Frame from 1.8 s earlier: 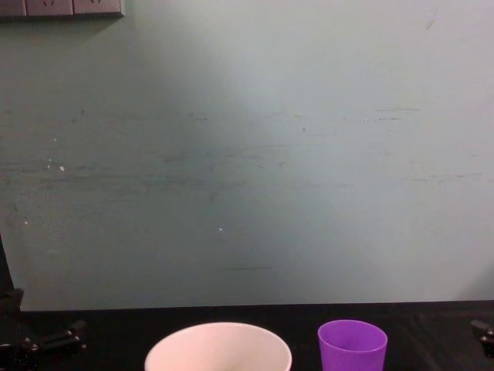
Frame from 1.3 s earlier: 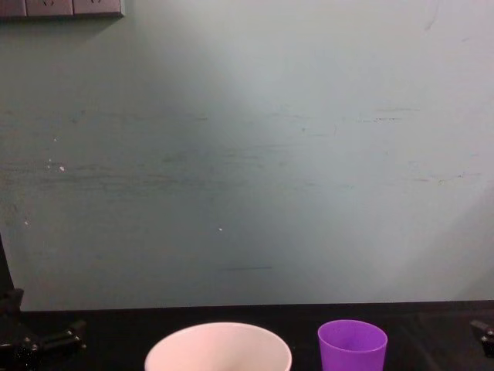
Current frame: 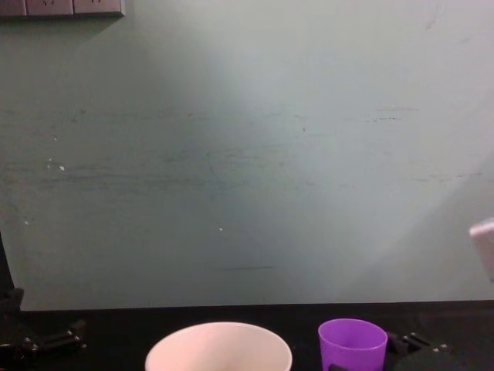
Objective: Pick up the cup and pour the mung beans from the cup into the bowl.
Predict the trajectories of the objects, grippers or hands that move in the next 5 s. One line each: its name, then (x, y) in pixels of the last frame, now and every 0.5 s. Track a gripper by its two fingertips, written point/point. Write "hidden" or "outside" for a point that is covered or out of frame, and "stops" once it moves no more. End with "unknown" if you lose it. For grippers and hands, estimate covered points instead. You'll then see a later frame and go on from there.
purple plastic cup: (353, 364) (352, 341) (350, 318) (350, 303) stops
right gripper: (331, 369)/(370, 335) (327, 344)/(366, 313) (322, 317)/(362, 291) (320, 299)/(360, 277) stops

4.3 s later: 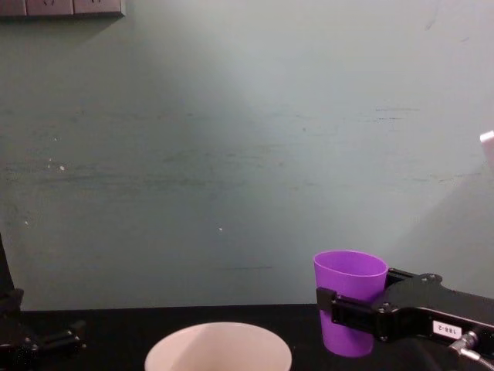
purple plastic cup: (350, 302) (350, 302) (350, 302) (350, 302) (347, 303) (317, 290) (285, 286) (258, 293) (248, 294) (245, 294) (242, 294)
right gripper: (319, 298)/(360, 276) (319, 298)/(360, 276) (319, 298)/(360, 276) (319, 298)/(360, 276) (316, 301)/(356, 274) (292, 307)/(319, 261) (268, 316)/(283, 254) (251, 325)/(250, 259) (247, 324)/(232, 264) (248, 323)/(227, 266) (249, 322)/(222, 268)

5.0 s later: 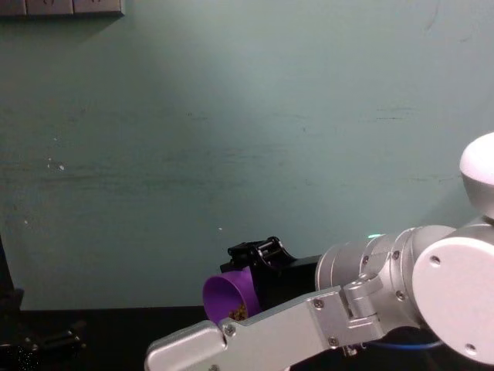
purple plastic cup: (242, 294) (242, 293) (242, 292) (242, 293) (242, 293) (244, 293) (244, 293) (238, 289) (234, 287) (244, 267) (266, 247)
right gripper: (249, 322)/(222, 268) (249, 321)/(221, 269) (249, 320)/(220, 269) (250, 320)/(219, 269) (252, 319)/(217, 271) (256, 316)/(215, 274) (259, 310)/(212, 275) (255, 291)/(198, 283) (250, 282)/(191, 285) (258, 276)/(205, 258) (265, 273)/(251, 222)

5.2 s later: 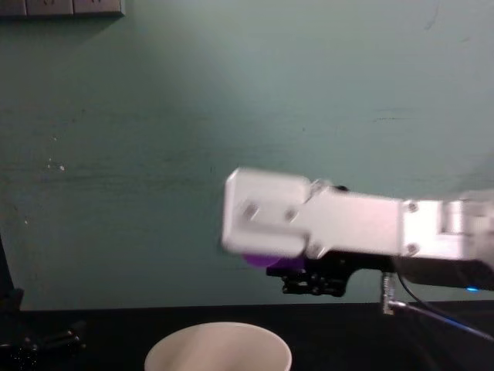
purple plastic cup: (276, 240) (313, 258) (328, 272) (349, 298) (362, 329) (352, 346) (350, 356) (349, 363) stops
right gripper: (268, 272)/(277, 207) (289, 283)/(320, 226) (300, 291)/(335, 240) (319, 307)/(358, 269) (331, 329)/(373, 306) (322, 349)/(364, 323) (320, 354)/(364, 325) (318, 322)/(367, 292) (332, 283)/(382, 256) (365, 301)/(416, 275) (398, 320)/(450, 294)

